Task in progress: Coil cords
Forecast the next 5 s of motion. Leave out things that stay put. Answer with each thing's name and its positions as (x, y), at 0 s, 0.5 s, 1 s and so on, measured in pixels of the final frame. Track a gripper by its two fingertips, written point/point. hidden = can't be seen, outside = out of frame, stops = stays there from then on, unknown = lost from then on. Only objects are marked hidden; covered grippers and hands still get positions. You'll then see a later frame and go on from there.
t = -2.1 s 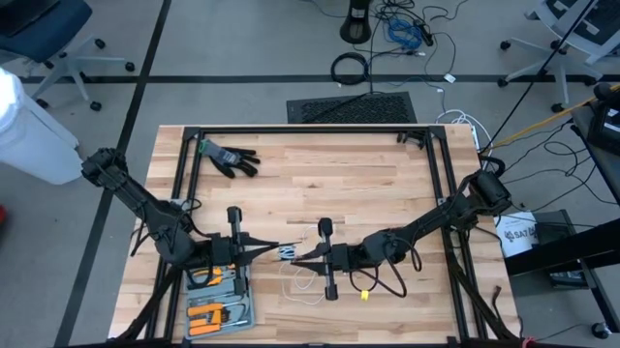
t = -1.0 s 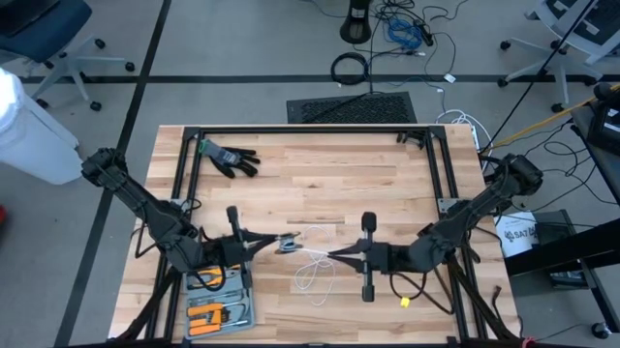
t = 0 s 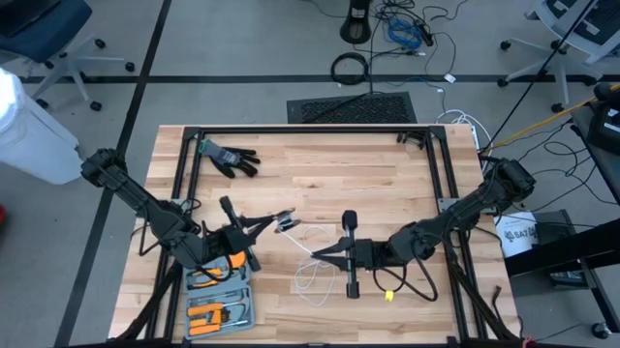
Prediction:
black spool: (286, 220) (290, 202) (295, 202) (299, 233) (296, 243) (296, 241) (296, 241) (294, 240) (292, 230) (294, 217) (297, 211)
robot's left gripper: (275, 216)/(275, 216) (278, 189)/(278, 189) (283, 191)/(283, 191) (290, 234)/(290, 234) (288, 236)/(288, 236) (288, 235)/(288, 235) (288, 234)/(288, 234) (285, 236)/(285, 236) (283, 226)/(283, 226) (286, 211)/(286, 211) (288, 208)/(288, 208)
robot's right gripper: (311, 255)/(311, 255) (304, 229)/(304, 229) (308, 226)/(308, 226) (324, 234)/(324, 233) (326, 248)/(327, 237) (316, 252)/(317, 240) (313, 247)/(313, 246) (315, 252)/(315, 252) (311, 258)/(311, 258) (302, 262)/(302, 262) (300, 259)/(300, 259)

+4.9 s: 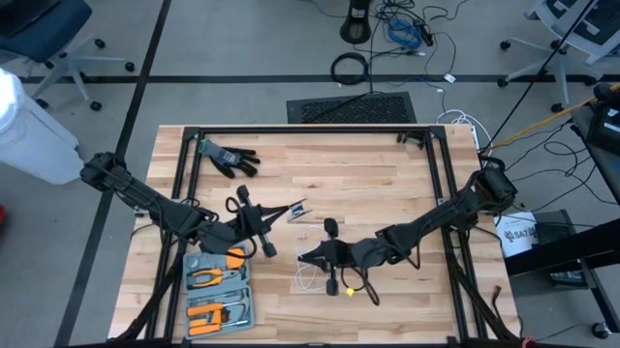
black spool: (297, 210) (297, 215) (294, 225) (291, 238) (290, 241) (288, 246) (288, 246) (288, 240) (287, 228) stops
robot's left gripper: (288, 207)/(288, 207) (287, 212)/(287, 212) (282, 218)/(282, 218) (281, 232)/(281, 232) (281, 234)/(281, 234) (280, 240)/(280, 240) (280, 240)/(280, 240) (279, 235)/(279, 235) (277, 219)/(277, 219) (276, 222)/(276, 222) (274, 225)/(274, 225)
robot's right gripper: (299, 259)/(299, 259) (307, 256)/(307, 256) (322, 249)/(322, 248) (342, 270)/(341, 256) (310, 273)/(309, 257) (300, 260)/(303, 247) (303, 254)/(303, 253) (313, 251)/(313, 251) (302, 267)/(302, 267) (305, 257)/(305, 256) (328, 257)/(329, 248)

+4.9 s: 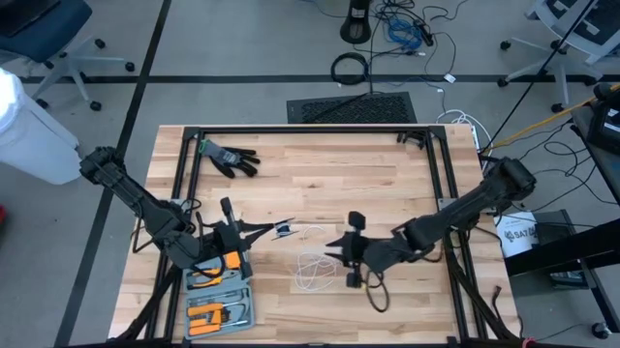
robot's left gripper: (274, 225)/(274, 225) (274, 225)/(274, 225) (275, 227)/(275, 227) (275, 227)/(275, 227) (275, 229)/(275, 229) (276, 233)/(276, 233) (277, 238)/(277, 238) (276, 224)/(276, 224) (278, 215)/(278, 215) (278, 218)/(278, 218) (275, 229)/(275, 229)
robot's right gripper: (327, 254)/(327, 247) (302, 261)/(303, 247) (287, 252)/(289, 241) (288, 249)/(288, 248) (287, 254)/(289, 246) (291, 247)/(291, 247) (311, 247)/(311, 247) (309, 253)/(309, 253) (299, 261)/(299, 261) (302, 262)/(302, 262) (309, 263)/(310, 258)

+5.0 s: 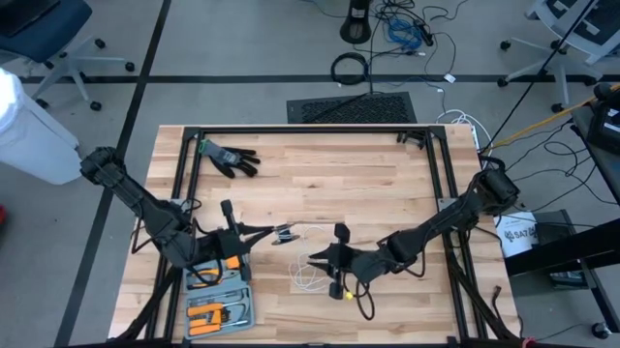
black spool: (284, 235) (284, 237) (285, 239) (283, 246) (281, 253) (281, 255) (283, 257) (285, 242) (288, 230) (291, 221) (288, 232)
robot's left gripper: (275, 229)/(275, 229) (274, 232)/(274, 232) (276, 233)/(276, 233) (275, 235)/(275, 235) (273, 246)/(273, 246) (273, 248)/(273, 248) (275, 250)/(275, 250) (275, 235)/(275, 235) (280, 221)/(280, 221) (282, 216)/(282, 216) (278, 228)/(278, 228)
robot's right gripper: (309, 263)/(310, 258) (313, 266)/(315, 252) (301, 248)/(303, 236) (299, 248)/(299, 247) (301, 256)/(301, 255) (304, 263)/(305, 254) (309, 250)/(309, 249) (308, 254)/(308, 254) (305, 254)/(305, 254) (289, 252)/(289, 252) (294, 254)/(294, 253)

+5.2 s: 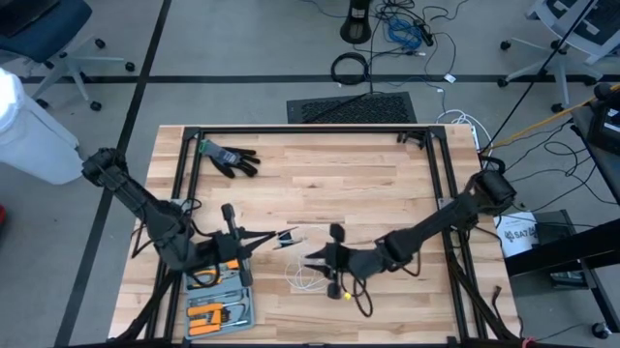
black spool: (286, 239) (283, 246) (285, 242) (285, 242) (286, 244) (288, 246) (290, 248) (290, 248) (290, 248) (291, 246) (295, 230)
robot's left gripper: (276, 234)/(276, 234) (274, 240)/(274, 240) (275, 237)/(275, 237) (275, 237)/(275, 237) (277, 244)/(277, 244) (278, 240)/(278, 240) (282, 242)/(282, 242) (282, 242)/(282, 242) (282, 242)/(282, 242) (282, 239)/(282, 239) (286, 224)/(286, 224)
robot's right gripper: (306, 264)/(306, 257) (320, 274)/(321, 260) (306, 264)/(308, 250) (306, 263)/(307, 253) (308, 260)/(308, 260) (307, 262)/(308, 259) (305, 265)/(307, 252) (307, 252)/(307, 252) (316, 253)/(316, 253) (327, 263)/(327, 263) (304, 266)/(304, 266)

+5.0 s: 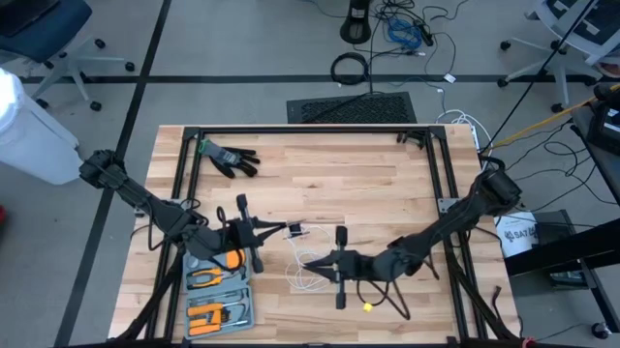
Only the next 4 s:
black spool: (295, 230) (294, 226) (293, 230) (293, 234) (293, 239) (293, 243) (291, 250) (285, 259) (287, 241)
robot's left gripper: (286, 224)/(286, 224) (284, 222)/(284, 222) (282, 228)/(282, 228) (283, 232)/(283, 232) (285, 235)/(285, 235) (285, 237)/(285, 237) (282, 245)/(282, 245) (277, 254)/(277, 254) (277, 235)/(277, 235)
robot's right gripper: (304, 266)/(304, 266) (308, 267)/(308, 267) (324, 280)/(326, 268) (318, 277)/(320, 265) (310, 271)/(312, 254) (302, 260)/(303, 248) (309, 264)/(309, 264) (324, 283)/(324, 283) (318, 282)/(318, 282)

